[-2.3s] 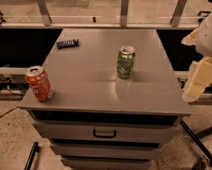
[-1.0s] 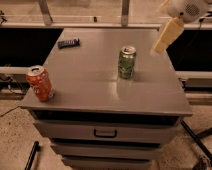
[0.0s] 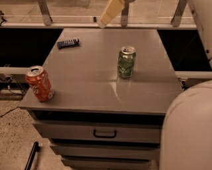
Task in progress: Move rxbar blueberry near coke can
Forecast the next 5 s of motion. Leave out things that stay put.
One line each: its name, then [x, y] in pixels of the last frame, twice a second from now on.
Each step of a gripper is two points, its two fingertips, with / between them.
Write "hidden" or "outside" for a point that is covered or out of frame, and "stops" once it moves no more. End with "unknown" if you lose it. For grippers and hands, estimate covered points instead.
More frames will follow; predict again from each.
green soda can: [126, 62] [126, 62] [126, 62] [126, 62] [126, 62] [126, 62] [123, 61] [120, 60] [124, 61] stops
robot gripper: [101, 26]/[109, 0] [96, 30]/[104, 3] [91, 34]/[100, 6] [87, 37]/[96, 9] [82, 39]/[93, 14] [77, 42]/[89, 19] [74, 44]/[86, 23] [73, 45]/[85, 24] [76, 41]/[89, 21] [75, 39]/[87, 18] [74, 37]/[85, 15]

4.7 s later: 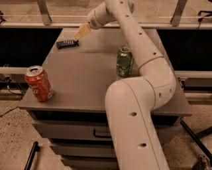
blue rxbar blueberry: [68, 44] [68, 44] [68, 44] [68, 44] [68, 44] [68, 44] [68, 44] [68, 44] [65, 45] [63, 46] [61, 46]
green soda can: [125, 61] [125, 61] [125, 61] [125, 61] [125, 61] [125, 61] [125, 61] [127, 58] [127, 56] stops
robot gripper: [74, 39]/[86, 17] [73, 36]/[85, 14] [71, 38]/[81, 14] [69, 42]/[77, 17] [66, 45]/[73, 20] [66, 49]/[74, 24] [66, 53]/[74, 29] [66, 55]/[75, 31] [65, 53]/[73, 34] [65, 52]/[70, 38] [65, 51]/[69, 41]

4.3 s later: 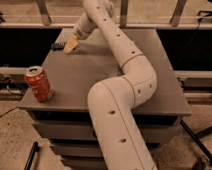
blue rxbar blueberry: [63, 46] [62, 46] [61, 46] [60, 46] [60, 46] [60, 46] [60, 46] [60, 46] [64, 42] [67, 38] [65, 38]
robot gripper: [65, 52]/[71, 37] [65, 51]/[69, 40] [66, 51]/[68, 43] [66, 50]/[67, 45] [66, 49]/[67, 45] [66, 49]/[67, 45] [66, 49]/[67, 45] [66, 49]/[67, 45] [67, 43]/[67, 39] [68, 35]/[67, 33] [68, 33]/[66, 31]

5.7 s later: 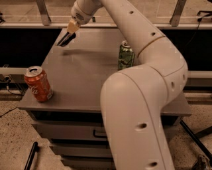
blue rxbar blueberry: [67, 38] [70, 39] [68, 42] [66, 46] [66, 52] [61, 60] [56, 67] [53, 70] [53, 70] [57, 76] [57, 76]
robot gripper: [70, 33]/[69, 31] [73, 33]/[72, 31] [72, 36]/[71, 34] [70, 41]/[68, 38] [70, 47]/[68, 44] [65, 53]/[63, 50] [60, 59]/[58, 56] [55, 63]/[54, 60] [55, 64]/[53, 61] [57, 74]/[53, 49] [63, 73]/[55, 36]

